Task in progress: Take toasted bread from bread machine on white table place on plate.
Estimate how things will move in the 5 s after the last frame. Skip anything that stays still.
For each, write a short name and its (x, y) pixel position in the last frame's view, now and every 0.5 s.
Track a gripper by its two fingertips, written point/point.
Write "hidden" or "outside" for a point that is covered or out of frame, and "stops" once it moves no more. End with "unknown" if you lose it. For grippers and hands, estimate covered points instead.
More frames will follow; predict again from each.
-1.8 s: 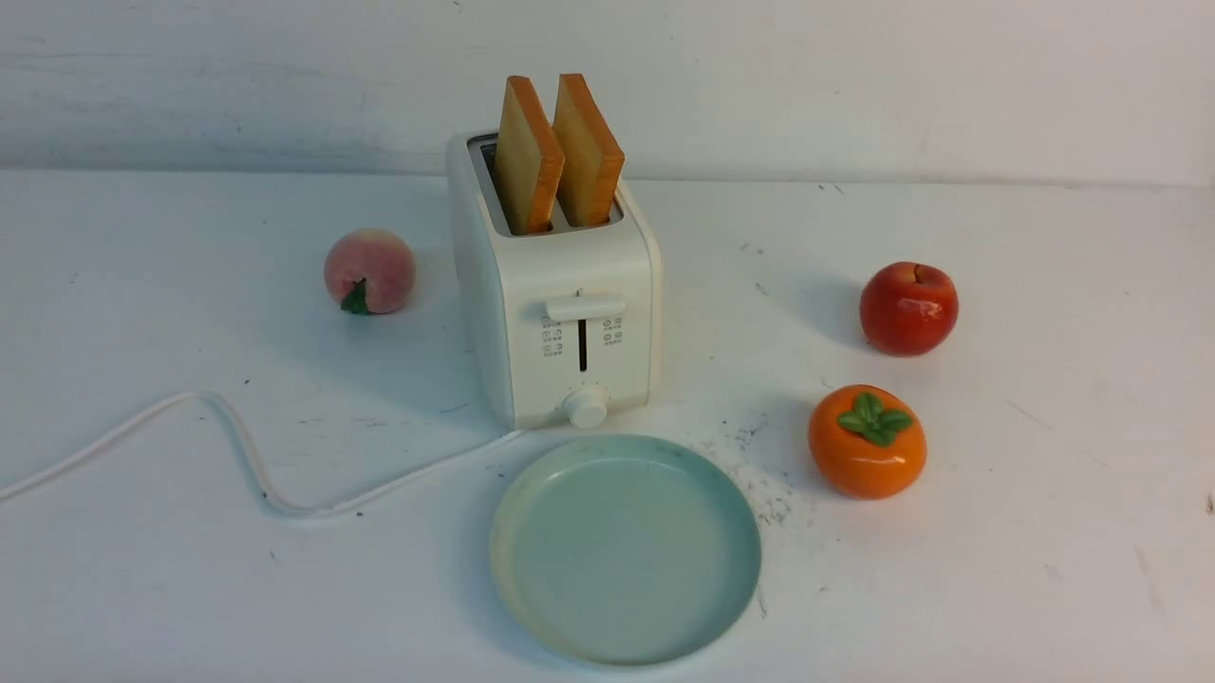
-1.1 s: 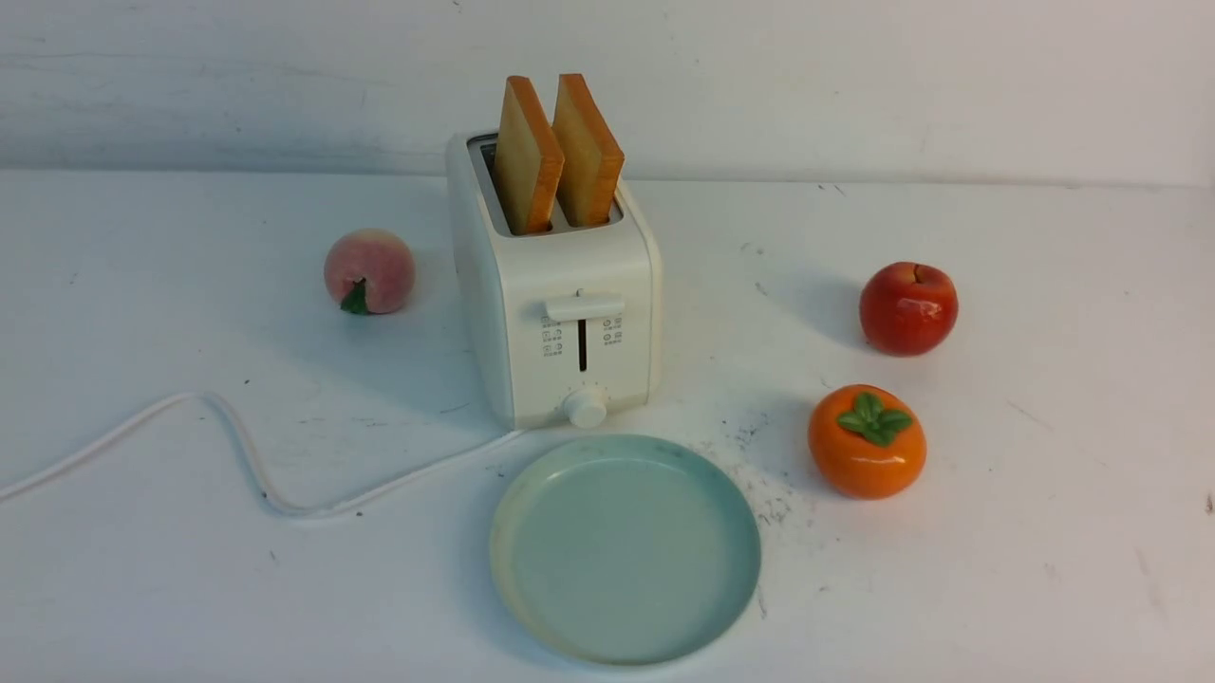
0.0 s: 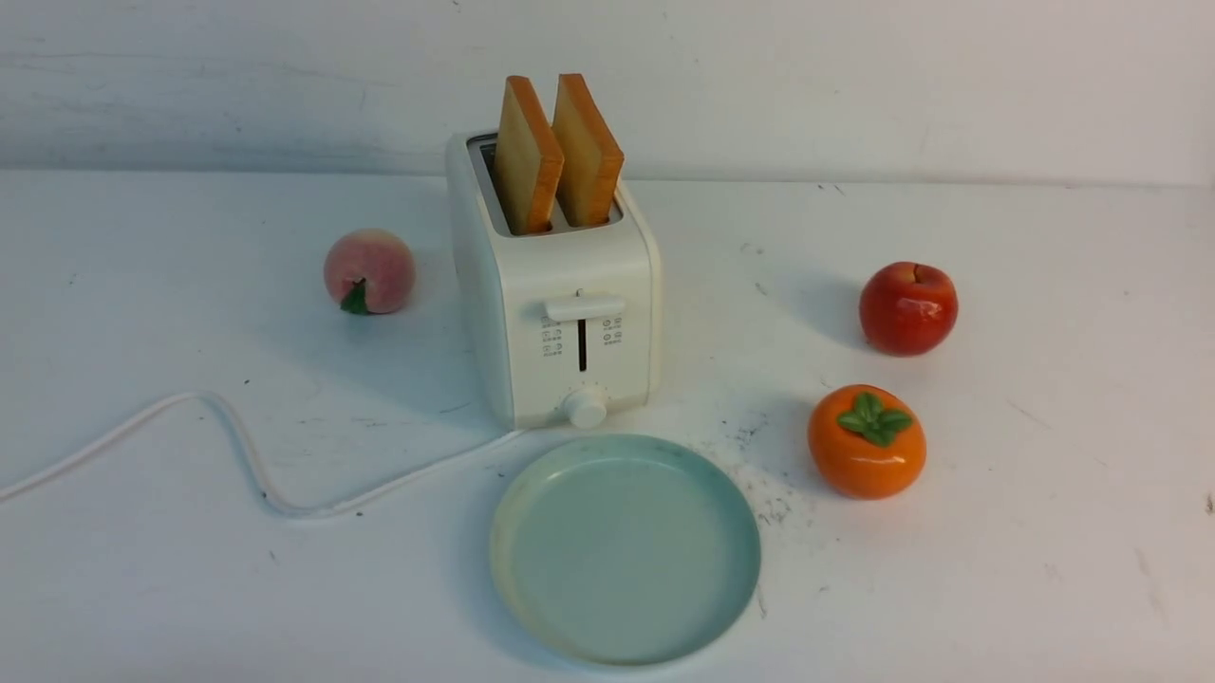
toasted bread slice: (587, 156) (587, 156) (587, 156) (587, 156) (587, 156) (587, 156) (593, 141) (598, 131) hidden (685, 551) (604, 524)
robot's left gripper: outside (76, 661)/(57, 623) (143, 575)/(143, 575) (276, 640)/(276, 640) (284, 657)/(284, 657) (287, 665)/(287, 665) outside outside stops
robot's right gripper: outside outside (1194, 322)/(1196, 322) (726, 222)/(729, 221) (588, 114)/(630, 106) (579, 131)/(644, 115) (586, 179)/(626, 170) outside (861, 5)/(886, 2) (707, 576)/(725, 573) (625, 489)/(641, 487)

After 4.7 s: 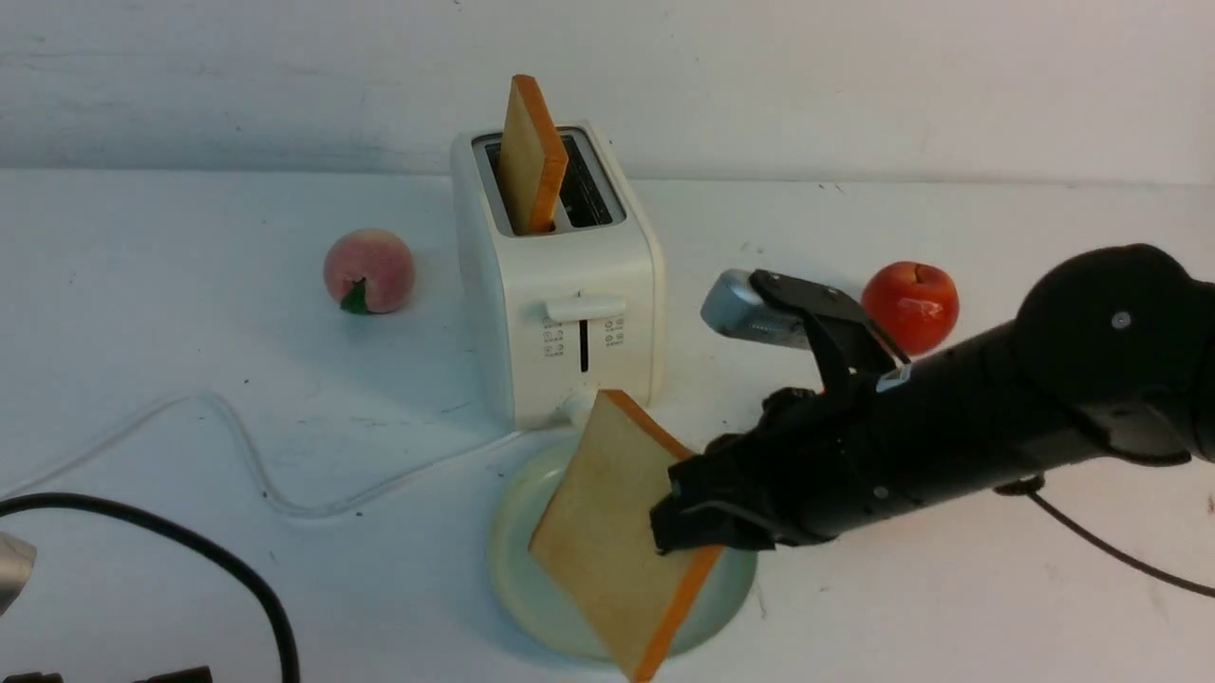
toasted bread slice: (628, 535) (589, 516) (585, 541) (610, 549) (621, 552) stops
robot's left gripper: outside outside outside outside outside (242, 666)/(251, 659) (307, 509)/(307, 509) (507, 249)/(507, 249) (615, 91)/(615, 91) (560, 115)/(612, 119) (560, 159)/(628, 175)
robot's right gripper: (660, 530)/(677, 528) (617, 511)/(633, 509) (619, 537)/(640, 536) (629, 503)/(710, 480) (745, 340)/(790, 314) outside outside outside stops

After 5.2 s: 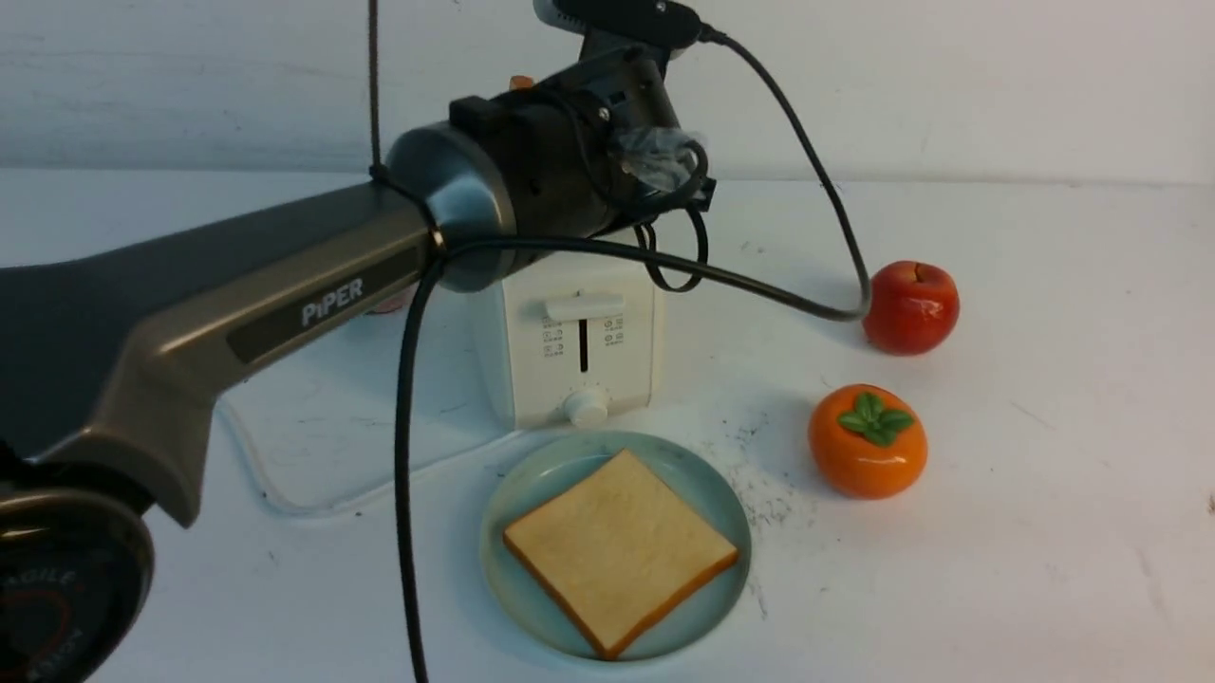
toasted bread slice: (532, 159) (508, 161) (503, 161) (503, 161) (503, 161) (503, 161) (503, 161) (503, 161) (477, 17) (416, 118) (577, 434)
robot's left gripper: (555, 155)/(621, 174) (587, 191)/(610, 197) (586, 181)/(586, 181) (551, 33)/(551, 33) (453, 167)/(453, 167) (469, 122)/(502, 116) (466, 149)/(540, 140) (492, 182)/(524, 181) outside (409, 85)/(433, 81) (568, 402)/(585, 413)

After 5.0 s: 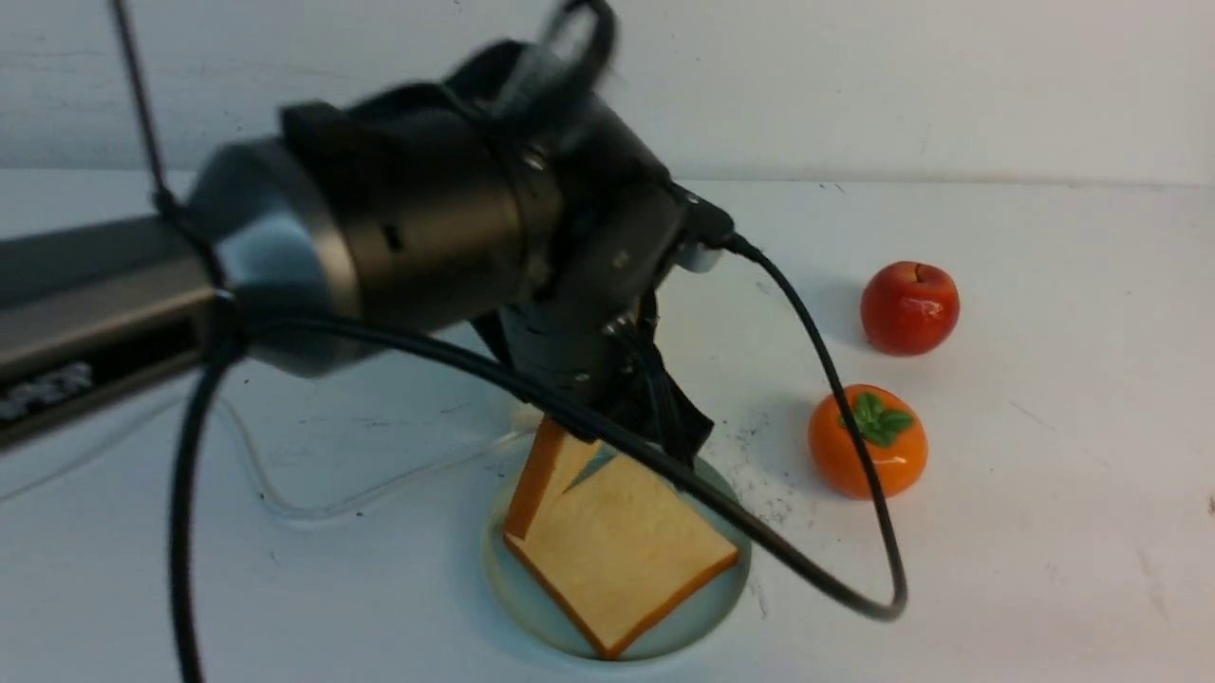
toasted bread slice: (577, 434) (608, 434) (621, 456) (644, 487) (675, 514) (678, 526) stops
robot's left gripper: (568, 402)/(585, 413) (627, 404)/(642, 415) (607, 392)/(635, 415) (588, 417)/(642, 456) (621, 326)/(688, 360) (674, 332)/(674, 332) (583, 177)/(583, 177) (383, 357)/(383, 357) (397, 395)/(397, 395) (400, 395)/(400, 395) (406, 404)/(406, 404)

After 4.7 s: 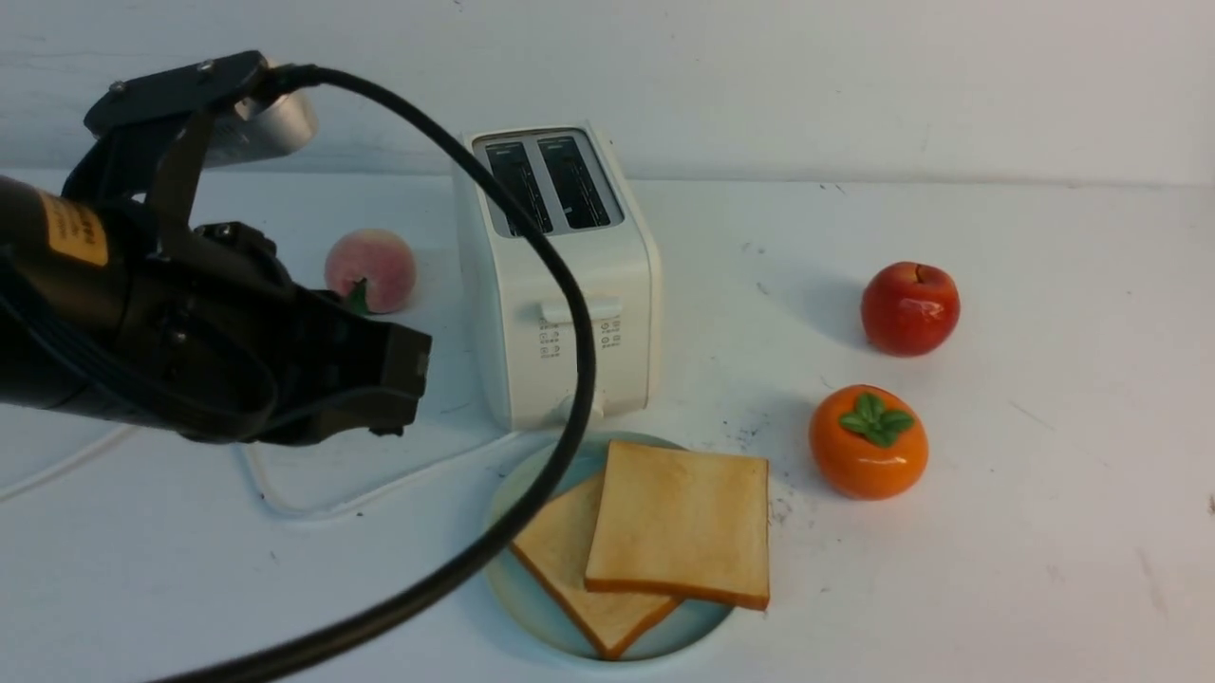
robot's left gripper: (406, 402)/(406, 402) (409, 430)/(409, 430) (76, 505)/(77, 505) outside (51, 657)/(53, 657) (91, 367)/(93, 366) (155, 443)/(159, 442) (165, 554)/(172, 555) outside outside outside

